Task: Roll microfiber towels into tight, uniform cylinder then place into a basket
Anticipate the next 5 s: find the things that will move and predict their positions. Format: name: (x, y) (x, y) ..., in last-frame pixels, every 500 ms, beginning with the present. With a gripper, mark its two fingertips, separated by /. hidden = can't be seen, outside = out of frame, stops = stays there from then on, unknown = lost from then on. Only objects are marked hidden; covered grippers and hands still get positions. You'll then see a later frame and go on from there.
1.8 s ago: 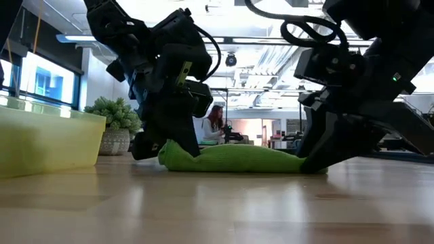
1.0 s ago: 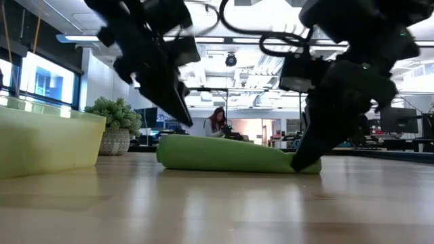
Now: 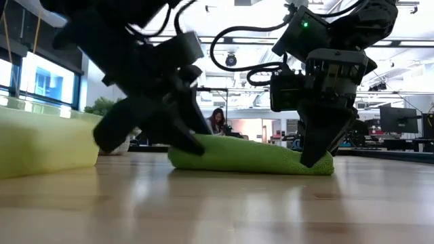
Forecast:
green microfiber towel: (248, 156) (249, 159) (250, 161) (245, 151) (245, 150) (248, 156) (248, 157) (247, 158) (243, 159) (241, 157) (238, 155)
robot's left gripper: (210, 140)/(202, 153) (206, 128)/(196, 138) (200, 166)/(193, 174) (181, 175)/(181, 174) (193, 172)/(193, 171) (196, 172)/(196, 170) (197, 172)/(197, 170) (199, 171)/(199, 170) (194, 169)/(194, 163) (176, 168)/(172, 158) (158, 161)/(155, 154)
robot's right gripper: (312, 173)/(312, 173) (310, 173)/(310, 173) (310, 173)/(310, 173) (304, 149)/(302, 151) (323, 108)/(306, 109) (322, 155)/(298, 144) (312, 164)/(293, 150) (316, 167)/(302, 154) (310, 172)/(305, 168) (313, 173)/(313, 173) (310, 173)/(310, 173)

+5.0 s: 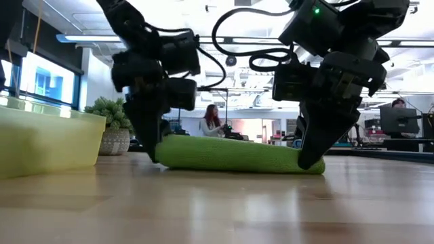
green microfiber towel: (238, 155) (238, 155) (236, 154) (233, 153) (231, 152) (233, 152) (234, 153) (232, 154) (226, 153) (220, 153) (220, 154)
robot's left gripper: (158, 161)/(155, 154) (155, 92)/(154, 91) (147, 38)/(149, 32) (160, 81)/(157, 77) (191, 112)/(187, 116) (199, 141)/(195, 147) (199, 139)/(194, 148) (191, 153)/(187, 157) (174, 162)/(174, 161) (169, 160)/(170, 159) (170, 160)/(171, 159)
robot's right gripper: (310, 173)/(310, 173) (310, 173)/(310, 173) (306, 170)/(305, 170) (297, 168)/(297, 168) (282, 164)/(282, 164) (280, 163)/(280, 163) (279, 163)/(280, 163) (279, 163)/(279, 163) (282, 129)/(281, 143) (280, 127)/(272, 122) (269, 154)/(265, 147)

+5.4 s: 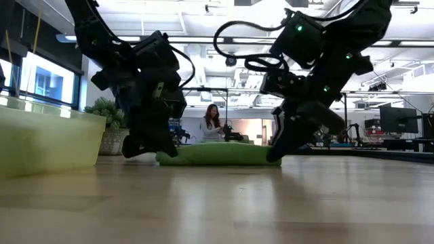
green microfiber towel: (219, 154) (223, 150) (231, 152) (236, 153) (237, 154) (240, 154) (243, 153) (244, 153) (243, 154) (241, 157) (237, 157)
robot's left gripper: (173, 158)/(173, 157) (177, 137)/(176, 133) (193, 114)/(186, 113) (192, 146)/(187, 153) (200, 138)/(197, 146) (201, 159)/(198, 165) (200, 167)/(200, 167) (194, 164)/(194, 163) (196, 163)/(196, 162) (197, 163)/(197, 162) (189, 159)/(189, 156)
robot's right gripper: (269, 159)/(269, 159) (280, 159)/(280, 159) (287, 159)/(288, 160) (288, 160)/(289, 160) (288, 160)/(288, 160) (287, 160)/(287, 160) (291, 137)/(290, 145) (293, 112)/(283, 111) (294, 148)/(286, 141) (296, 165)/(285, 156) (285, 167)/(282, 164)

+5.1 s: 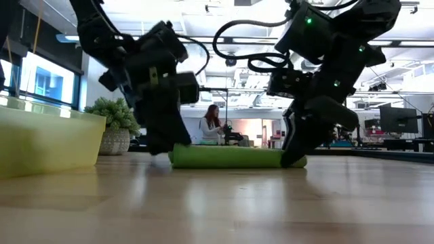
green microfiber towel: (237, 157) (239, 152) (243, 155) (247, 156) (243, 156) (239, 157) (239, 157) (237, 157) stops
robot's left gripper: (189, 153)/(188, 148) (191, 126)/(181, 122) (192, 139)/(185, 146) (195, 165)/(194, 168) (184, 171)/(184, 170) (185, 164)/(185, 164) stops
robot's right gripper: (284, 166)/(282, 165) (297, 168)/(297, 169) (303, 168)/(303, 169) (304, 167)/(303, 169) (316, 157)/(311, 165) (328, 128)/(315, 128) (314, 156)/(302, 148) (308, 152)/(297, 144) (296, 156)/(283, 143) (309, 142)/(293, 135) (305, 160)/(292, 149)

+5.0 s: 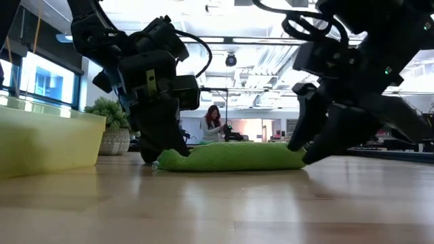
green microfiber towel: (234, 157) (230, 157) (228, 157) (227, 154) (228, 152) (230, 153) (230, 156) (227, 155) (226, 155) (223, 156) (219, 156)
robot's left gripper: (187, 164)/(187, 163) (187, 164)/(187, 163) (183, 164)/(183, 163) (181, 155)/(179, 149) (183, 113)/(175, 111) (200, 127)/(194, 130) (181, 161)/(178, 164) (173, 170)/(170, 172) stops
robot's right gripper: (305, 160)/(292, 149) (292, 165)/(280, 151) (280, 167)/(275, 159) (277, 169)/(277, 169) (291, 164)/(291, 164) (287, 162)/(287, 163) (286, 162)/(286, 165) (311, 121)/(301, 128) (312, 145)/(297, 138) (300, 158)/(283, 145) (284, 158)/(267, 143)

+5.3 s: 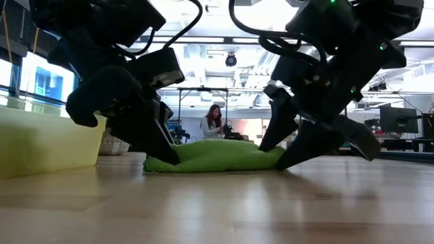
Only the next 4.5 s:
green microfiber towel: (217, 157) (217, 157) (217, 157) (217, 156) (220, 154) (223, 152) (227, 153) (231, 156) (233, 156) (235, 157)
robot's left gripper: (175, 171)/(173, 172) (175, 171)/(173, 172) (175, 171)/(173, 172) (175, 160)/(173, 161) (169, 134)/(165, 136) (172, 120)/(165, 124) (188, 139)/(182, 146) (183, 167)/(180, 172) (185, 171)/(183, 172) (185, 171)/(183, 172)
robot's right gripper: (275, 168)/(261, 152) (279, 154)/(264, 139) (274, 167)/(261, 152) (274, 167)/(272, 166) (281, 168)/(281, 168) (287, 167)/(287, 168) (289, 167)/(288, 168) (291, 165)/(290, 168) (303, 117)/(296, 123) (289, 143)/(278, 136)

